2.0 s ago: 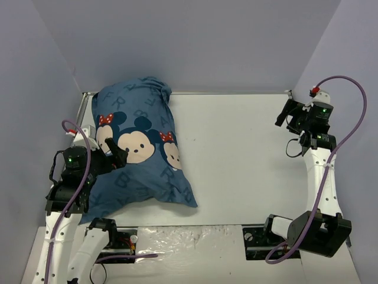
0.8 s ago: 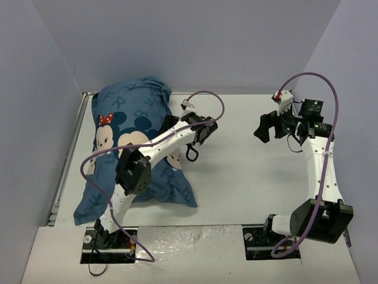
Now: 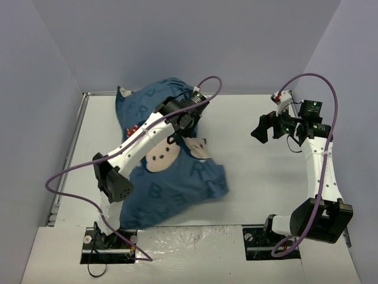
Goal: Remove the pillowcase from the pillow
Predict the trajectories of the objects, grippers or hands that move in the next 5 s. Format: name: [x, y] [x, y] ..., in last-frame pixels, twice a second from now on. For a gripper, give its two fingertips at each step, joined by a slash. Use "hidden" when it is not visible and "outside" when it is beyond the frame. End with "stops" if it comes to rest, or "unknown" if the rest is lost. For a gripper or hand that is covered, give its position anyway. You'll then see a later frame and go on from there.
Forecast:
blue cartoon pillowcase: [165, 155] [163, 169] [158, 168] [153, 167] [153, 166] [160, 159] [159, 159] [156, 159] [156, 162] [161, 170] [161, 171]
white pillow: hidden hidden hidden hidden [154, 163] [158, 158] [157, 157] [156, 157] [158, 159] [163, 168] [163, 168]
robot's left gripper: [182, 133]/[184, 134] [132, 140]/[133, 139] [107, 122]/[130, 115] [157, 141]/[179, 146] [149, 148]/[170, 156] [142, 159]/[163, 164] [147, 146]/[171, 146] [172, 125]/[194, 127] [176, 145]/[177, 145] [179, 155]/[181, 155] [180, 156]/[182, 156]
robot's right gripper: [252, 133]/[267, 123] [246, 110]/[264, 107] [212, 120]/[226, 113] [206, 110]/[214, 107] [217, 153]/[217, 152] [225, 134]/[239, 123] [206, 123]/[221, 123] [216, 129]/[217, 129] [245, 141]/[246, 141] [233, 146]/[240, 147] [217, 122]/[229, 114]

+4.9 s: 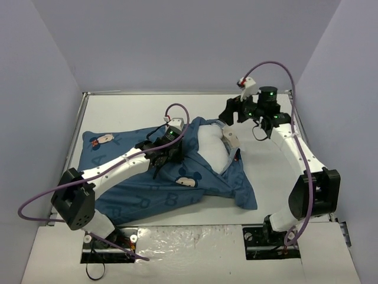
blue cartoon pillowcase: [161, 171] [161, 171] [160, 172] [158, 173] [151, 173] [151, 173] [149, 171] [148, 170] [141, 166] [136, 165] [135, 164]
white pillow: [163, 168] [163, 168] [163, 169] [161, 170] [155, 170] [154, 170] [152, 168] [151, 166] [144, 160] [141, 157] [141, 157]
robot's left gripper: [180, 156]/[182, 156] [180, 156]/[182, 156] [180, 156]/[182, 156] [196, 125]/[216, 131] [204, 148]/[222, 157] [204, 155]/[206, 156] [194, 151]/[196, 152] [196, 147]/[197, 148] [186, 111]/[188, 111] [184, 110]/[186, 110] [183, 110]/[184, 109]
robot's right gripper: [220, 117]/[232, 110] [223, 137]/[235, 129] [229, 141]/[230, 141] [218, 145]/[218, 145] [218, 145]/[219, 145] [219, 147]/[220, 147] [222, 142]/[223, 142] [214, 139]/[215, 140] [203, 154]/[203, 154] [228, 139]/[234, 123] [218, 157]/[224, 137]

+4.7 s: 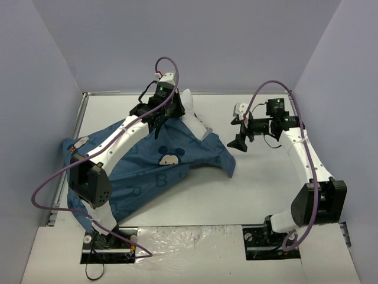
robot's left gripper: [183, 109]/[184, 109] [181, 108]/[182, 108] [174, 98]/[175, 97] [157, 54]/[158, 53] [194, 111]/[213, 108] [193, 133]/[212, 140] [193, 140]/[195, 142] [184, 118]/[186, 118] [186, 113]/[187, 112] [192, 116]/[193, 115] [195, 118]/[196, 117]
robot's right gripper: [226, 145]/[230, 124] [218, 155]/[226, 138] [213, 160]/[213, 159] [211, 191]/[210, 190] [210, 190]/[210, 189] [209, 187]/[209, 186] [209, 186]/[209, 185] [203, 188]/[203, 187] [194, 193]/[193, 191] [203, 163]/[206, 139] [205, 144]/[217, 129]

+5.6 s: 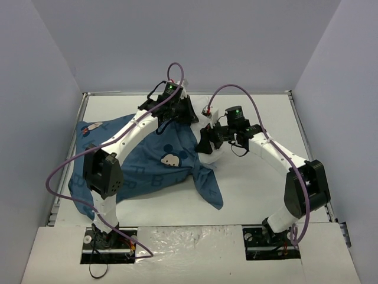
blue cartoon pillowcase: [138, 160] [138, 160] [136, 160] [153, 149] [183, 142] [183, 142] [186, 135] [184, 131] [182, 137] [186, 143] [188, 144]
white pillow: [148, 153] [147, 151] [144, 152] [160, 142] [189, 137] [189, 137] [192, 131] [195, 127] [197, 133] [199, 139] [201, 139]
robot's left gripper: [197, 121]/[199, 120] [192, 118]/[194, 117] [191, 122]/[193, 121] [174, 104]/[194, 102] [141, 155]/[163, 152] [131, 189]/[154, 191] [143, 180]/[144, 180] [99, 149]/[100, 148] [97, 146]/[102, 143] [105, 96]/[124, 86] [140, 118]/[157, 113]
robot's right gripper: [196, 149]/[203, 142] [201, 153]/[205, 138] [191, 152]/[192, 147] [222, 126]/[223, 125] [248, 128]/[249, 128] [248, 128]/[249, 128] [248, 128]/[250, 128] [252, 128]/[253, 128] [263, 137]/[264, 136] [259, 147]/[264, 142] [264, 120]/[281, 119]

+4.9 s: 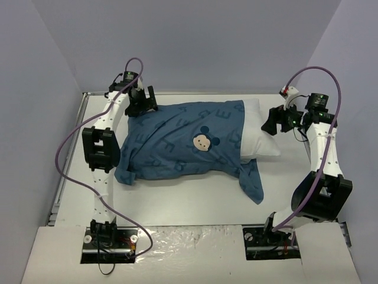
blue cartoon pillowcase: [188, 143] [188, 146] [186, 146] [177, 145] [164, 149] [175, 155] [174, 160] [170, 164] [172, 164] [170, 165] [160, 166]
white pillow: [200, 138] [202, 140] [200, 139] [195, 137] [187, 139] [198, 145] [197, 150] [196, 153] [197, 153] [194, 154] [181, 155]
robot's left gripper: [139, 116]/[157, 110] [140, 124]/[155, 120] [141, 124]/[154, 119] [127, 105]/[143, 96] [135, 97]/[154, 98] [174, 102]/[185, 110] [178, 93]/[189, 98] [189, 97]/[191, 95] [179, 97]/[186, 100] [188, 114]/[190, 115] [181, 109]/[182, 109]
robot's right gripper: [262, 128]/[275, 122] [251, 96]/[265, 107] [233, 109]/[234, 111] [235, 111]/[235, 111] [217, 104]/[217, 104] [228, 106]/[227, 106] [227, 111]/[226, 112] [226, 116]/[226, 116] [229, 114]/[229, 115] [230, 114]/[229, 115] [231, 116]/[230, 118]

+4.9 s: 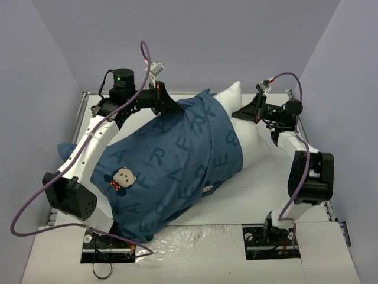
blue cartoon pillowcase: [162, 166] [155, 166] [155, 166] [155, 166] [156, 166] [156, 166] [162, 165] [206, 142] [209, 146] [202, 150] [199, 151]
white pillow: [183, 154] [173, 155] [173, 155] [173, 155] [173, 155] [173, 155] [178, 154] [230, 136] [234, 141] [228, 144] [226, 145]
robot's left gripper: [183, 110]/[184, 110] [179, 111]/[179, 111] [179, 113]/[180, 113] [181, 112]/[182, 113] [183, 116]/[184, 116] [182, 117]/[183, 117] [181, 119]/[182, 119] [159, 123]/[159, 123] [141, 122]/[159, 125] [137, 109]/[155, 100] [130, 118]/[143, 110]
robot's right gripper: [232, 115]/[231, 116] [229, 107]/[227, 108] [232, 97]/[230, 98] [233, 50]/[249, 39] [243, 78]/[254, 67] [223, 87]/[240, 90] [222, 105]/[223, 106] [292, 93]/[293, 94] [280, 99]/[281, 100] [273, 100]/[275, 100] [271, 101]/[272, 101]

